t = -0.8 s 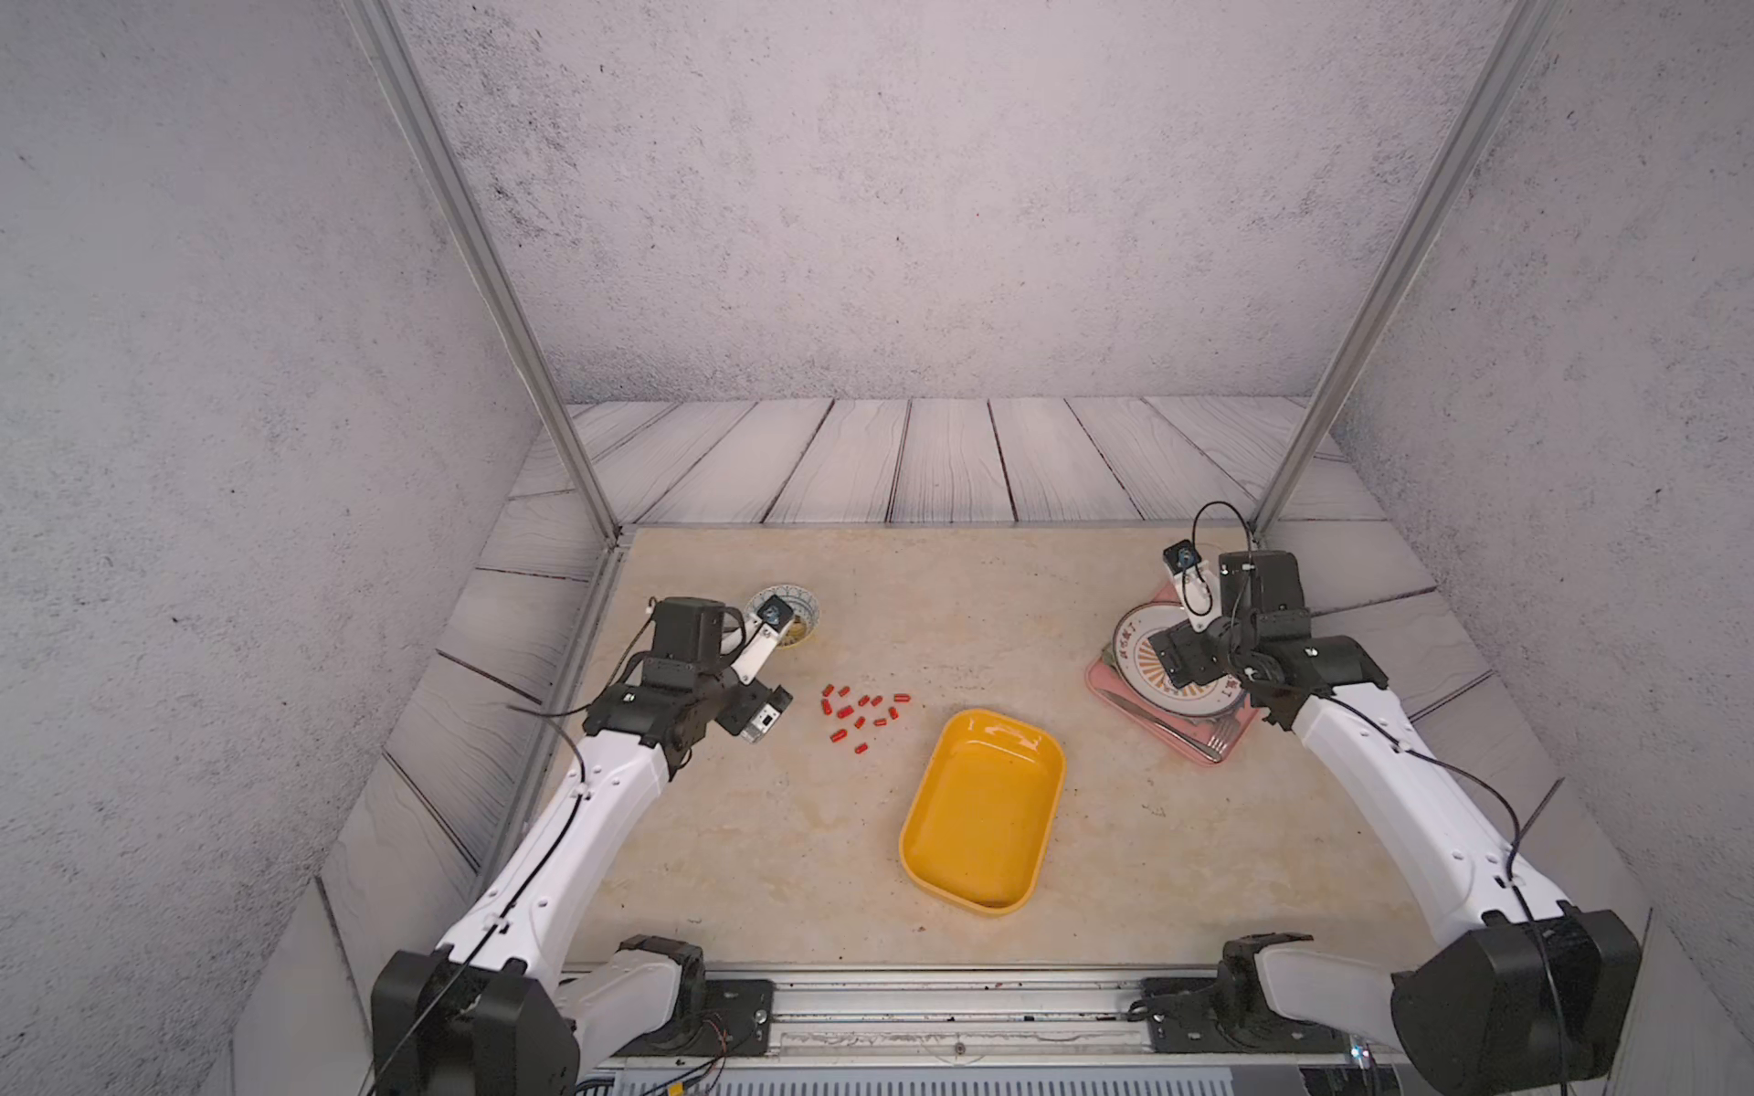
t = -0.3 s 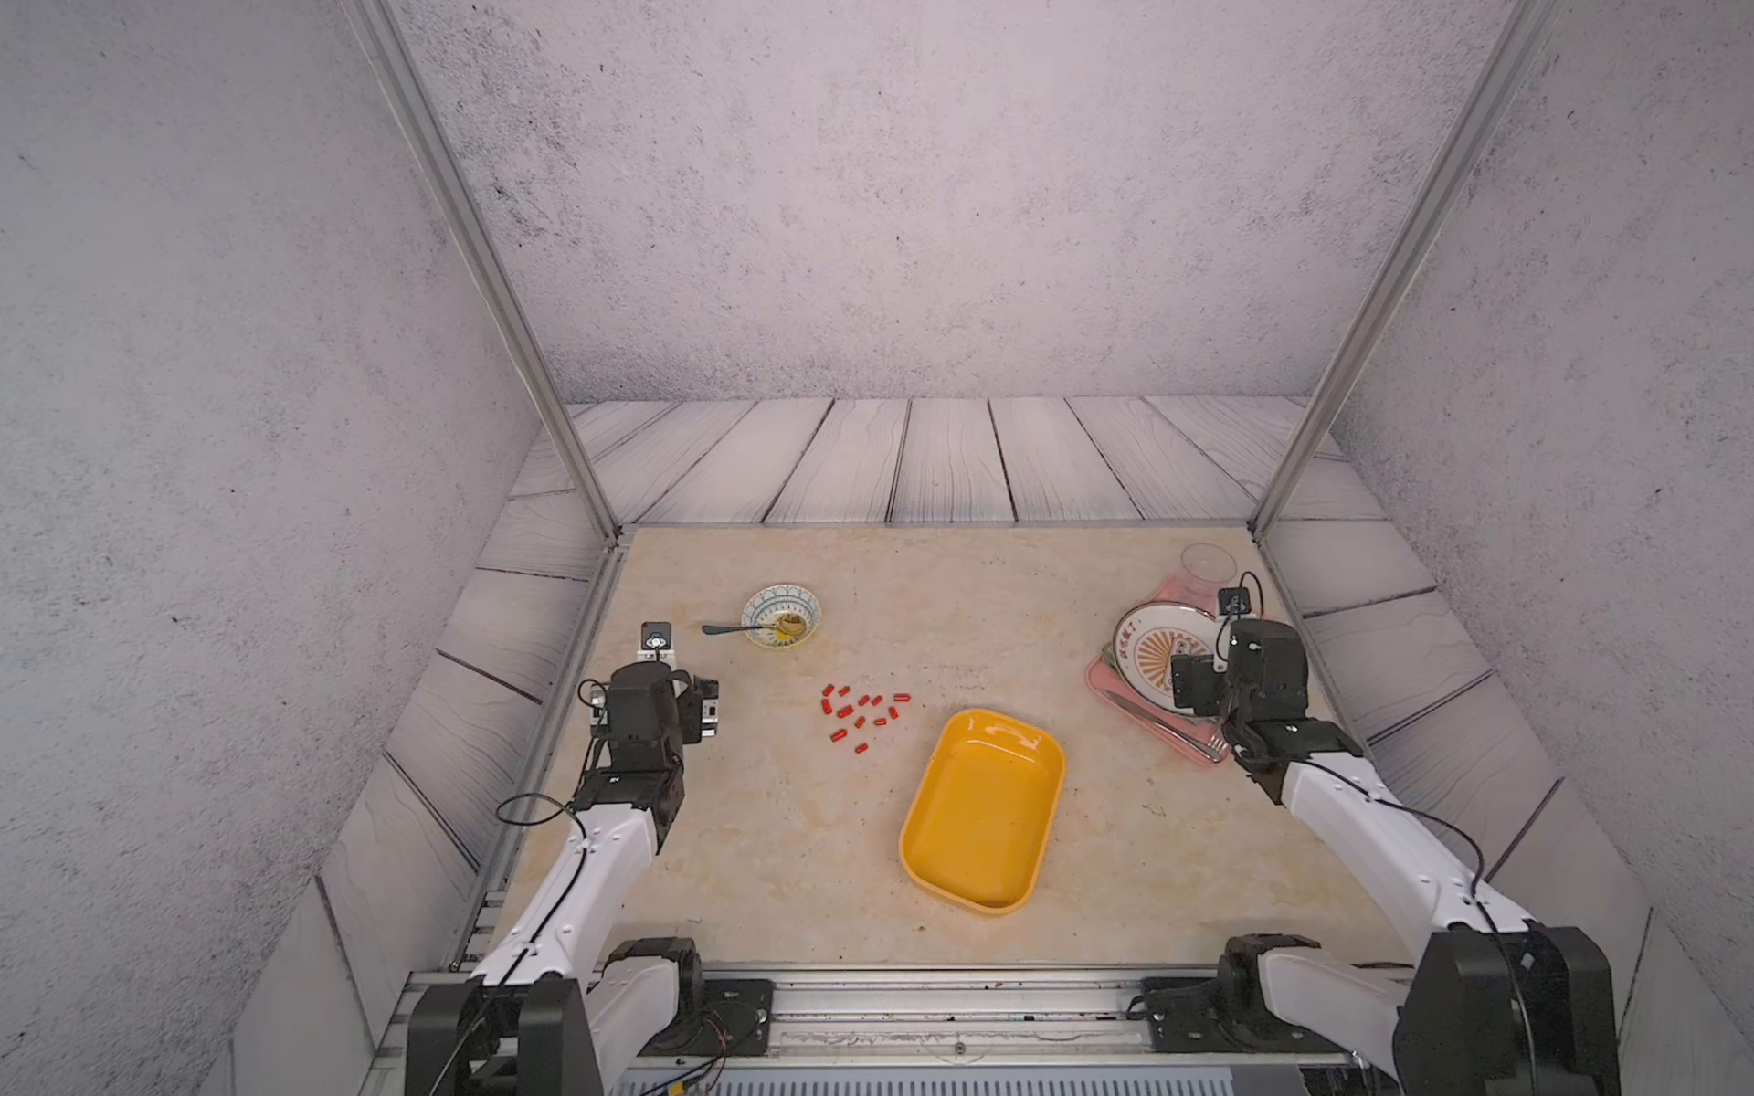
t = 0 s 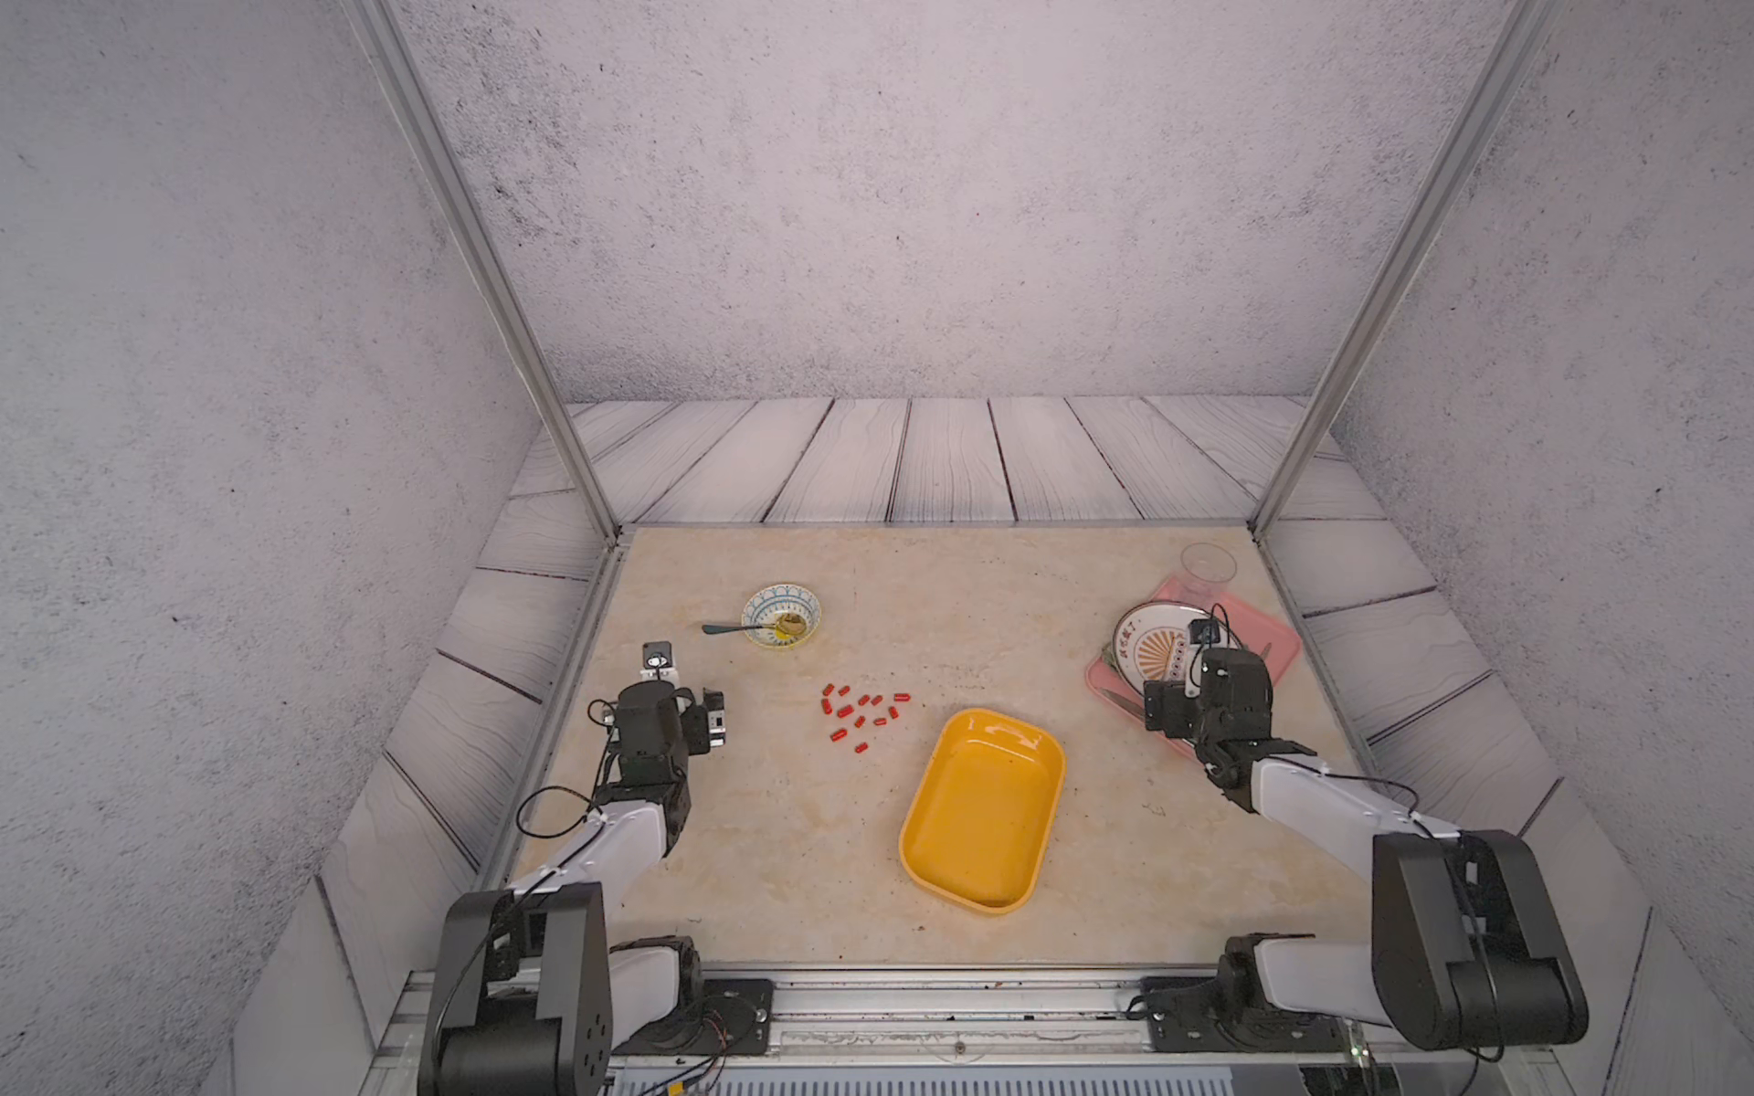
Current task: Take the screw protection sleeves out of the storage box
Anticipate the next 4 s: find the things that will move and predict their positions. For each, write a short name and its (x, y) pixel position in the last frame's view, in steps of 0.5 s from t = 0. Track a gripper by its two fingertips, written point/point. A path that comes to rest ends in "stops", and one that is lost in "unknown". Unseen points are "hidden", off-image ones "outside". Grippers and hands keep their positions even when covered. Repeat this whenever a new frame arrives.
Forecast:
robot's left gripper: (628, 704)/(701, 694) (655, 680)/(723, 671) (658, 674)/(725, 665) stops

